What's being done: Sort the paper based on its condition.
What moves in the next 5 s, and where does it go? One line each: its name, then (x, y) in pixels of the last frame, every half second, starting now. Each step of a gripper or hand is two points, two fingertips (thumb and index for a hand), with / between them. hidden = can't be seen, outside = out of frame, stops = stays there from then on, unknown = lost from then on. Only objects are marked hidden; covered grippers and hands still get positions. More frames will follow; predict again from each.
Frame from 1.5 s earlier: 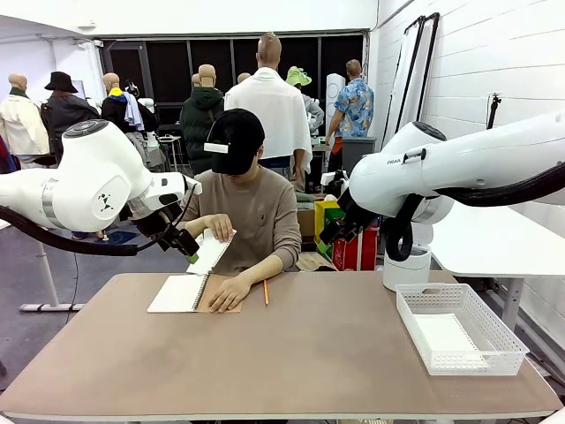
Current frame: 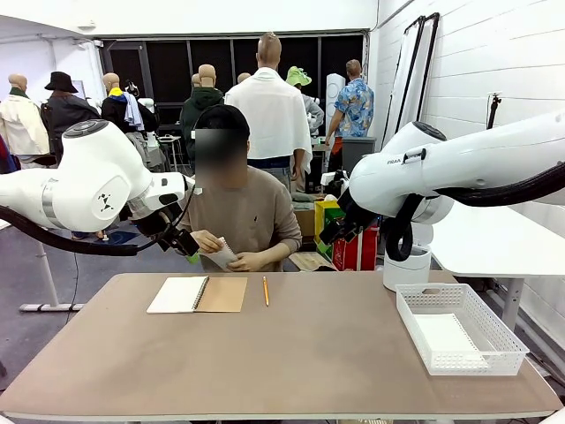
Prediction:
white sheet of notebook paper: (222, 254) (221, 251) (221, 248) (210, 238) (226, 240) hidden hidden hidden hidden (268, 288) (277, 304)
hand on the left: (219, 242)/(223, 246) (219, 241)/(224, 245) (220, 241)/(226, 243) (216, 234)/(222, 238) (218, 241)/(224, 248) (211, 233)/(215, 238) (208, 232)/(218, 232) (204, 231)/(218, 225) (199, 232)/(208, 236) (200, 235)/(205, 251) (207, 240)/(213, 253)
hand on the right: (235, 256)/(228, 265) (230, 250)/(223, 260) (226, 244)/(217, 255) (230, 231)/(231, 246) (224, 232)/(216, 237) (215, 238)/(207, 246) (220, 234)/(209, 241) (221, 232)/(209, 243) (237, 253)/(235, 266) (256, 273)/(263, 284) (258, 276)/(263, 283)

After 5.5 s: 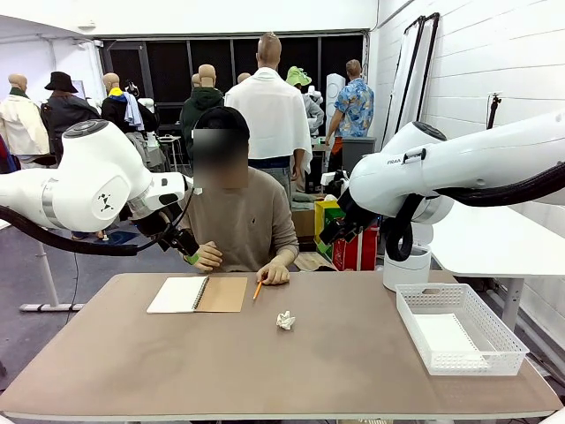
orange pencil: (259, 287) (254, 282) (234, 275) (220, 278) (218, 279) stops
hand on the left: (214, 245)/(222, 254) (219, 251)/(223, 260) (206, 263)/(211, 272) (204, 266)/(207, 275) (204, 266)/(206, 276) (203, 266)/(205, 277) (203, 267)/(204, 277) (216, 264)/(217, 273) (222, 266)/(223, 273) outside outside
hand on the right: (259, 279)/(264, 283) (255, 275)/(259, 280) (239, 269)/(242, 274) (227, 272)/(229, 278) (225, 273)/(227, 279) (224, 273)/(226, 280) (224, 273)/(226, 280) (225, 273)/(227, 279) (225, 265)/(229, 273) outside outside
robot's right gripper: (346, 232)/(321, 241) (340, 237)/(316, 247) (318, 258)/(294, 271) (308, 268)/(285, 283) (307, 268)/(284, 283) (302, 281)/(277, 294) (295, 296)/(269, 307) (290, 304)/(265, 315) (290, 307)/(265, 318) (293, 307)/(268, 319) (291, 310)/(272, 319)

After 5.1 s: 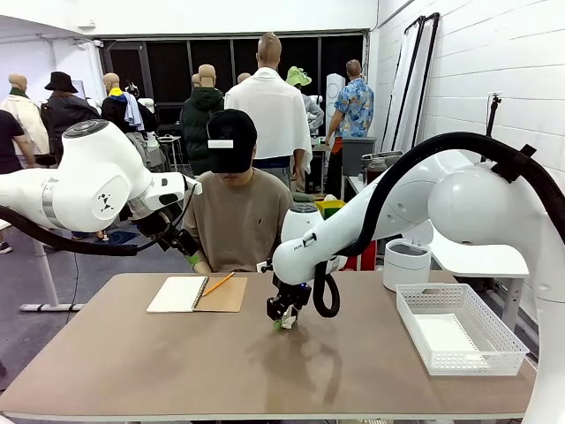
white sheet of notebook paper: (287, 320) (286, 319) (289, 310) (316, 285) (368, 250) (370, 249) (382, 245) (396, 243) hidden hidden hidden
robot's right gripper: (289, 310)/(272, 319) (282, 313)/(277, 315) (283, 310)/(281, 311) (318, 268)/(316, 268) (370, 241)/(368, 241) (370, 241)/(368, 241) (391, 230)/(389, 230) (402, 232)/(400, 232) (409, 228)/(407, 228) (412, 233)/(410, 232) (416, 234)/(408, 233)

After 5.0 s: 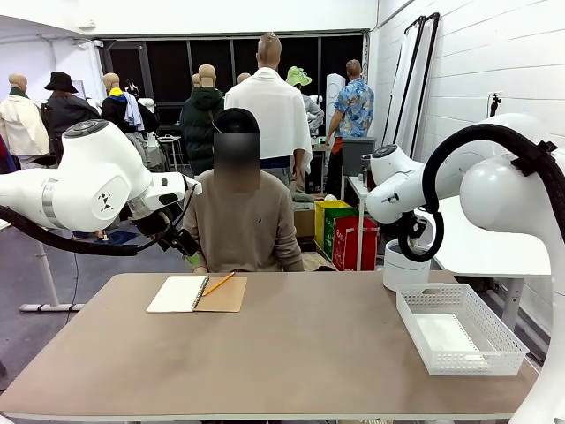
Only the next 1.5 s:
robot's right gripper: (416, 234)/(408, 233) (423, 232)/(400, 230) stops

